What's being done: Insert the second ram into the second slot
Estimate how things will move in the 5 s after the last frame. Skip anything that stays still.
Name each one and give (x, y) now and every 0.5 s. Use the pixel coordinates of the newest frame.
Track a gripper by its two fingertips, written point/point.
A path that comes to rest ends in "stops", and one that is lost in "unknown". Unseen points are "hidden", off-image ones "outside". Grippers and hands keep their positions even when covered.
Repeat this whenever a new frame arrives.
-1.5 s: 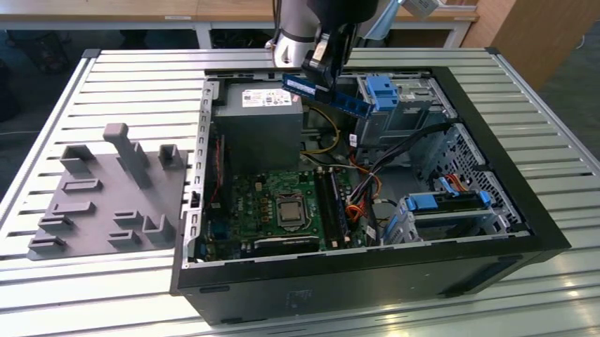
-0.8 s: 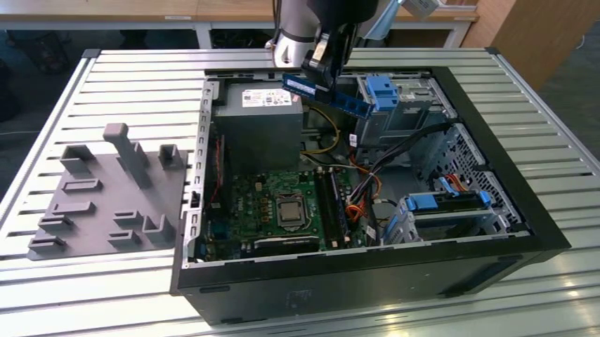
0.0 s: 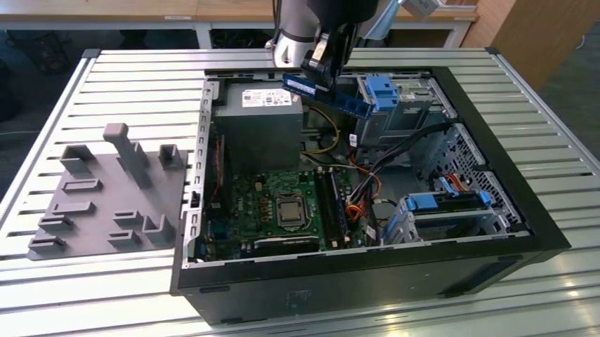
gripper: (326, 98)/(325, 100) (327, 98)/(325, 100) (327, 98)/(325, 100) (327, 98)/(325, 100) (327, 98)/(325, 100) (327, 98)/(325, 99) (327, 98)/(326, 100) (328, 98)/(326, 100) (328, 100)/(326, 101) (330, 105)/(328, 106) (331, 109)/(329, 111)

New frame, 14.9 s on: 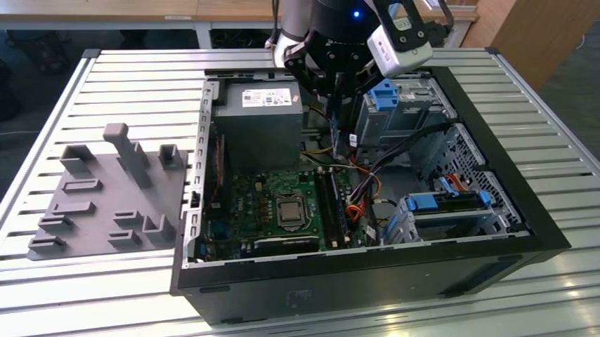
blue RAM stick: (333, 118) (332, 120) (332, 122) (332, 123) (332, 125) (332, 126) (332, 127) stops

